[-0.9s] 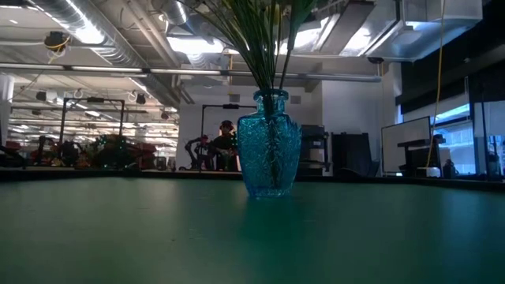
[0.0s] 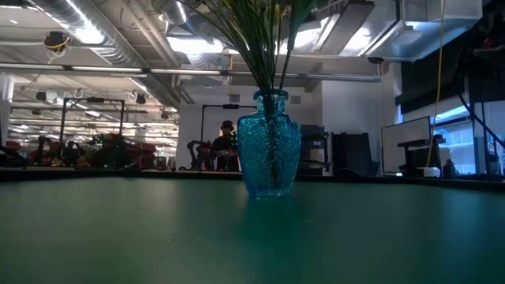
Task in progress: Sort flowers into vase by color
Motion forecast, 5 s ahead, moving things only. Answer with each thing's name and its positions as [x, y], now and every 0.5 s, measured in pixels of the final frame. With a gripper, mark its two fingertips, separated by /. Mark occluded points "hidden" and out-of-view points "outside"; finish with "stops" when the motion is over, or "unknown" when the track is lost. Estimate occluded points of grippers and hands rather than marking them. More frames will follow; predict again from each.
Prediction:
robot's left gripper: outside outside outside outside outside outside [168, 28]/[167, 16] [158, 68]/[157, 61] [165, 71]/[164, 64] [171, 68]/[167, 62] [156, 67]/[150, 61]
robot's right gripper: outside outside outside outside outside outside/[423, 5] [369, 12]/[367, 14] [413, 17]/[412, 18] [407, 60]/[407, 60] [390, 68]/[390, 68] [389, 97]/[389, 97]

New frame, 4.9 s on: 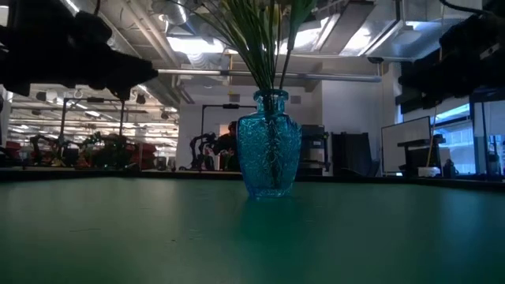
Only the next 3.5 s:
robot's left gripper: [158, 72]/[153, 66] [145, 76]/[140, 72] [132, 68]/[125, 63] [125, 65]/[116, 58] stops
robot's right gripper: [390, 89]/[390, 89] [385, 102]/[385, 102] stops

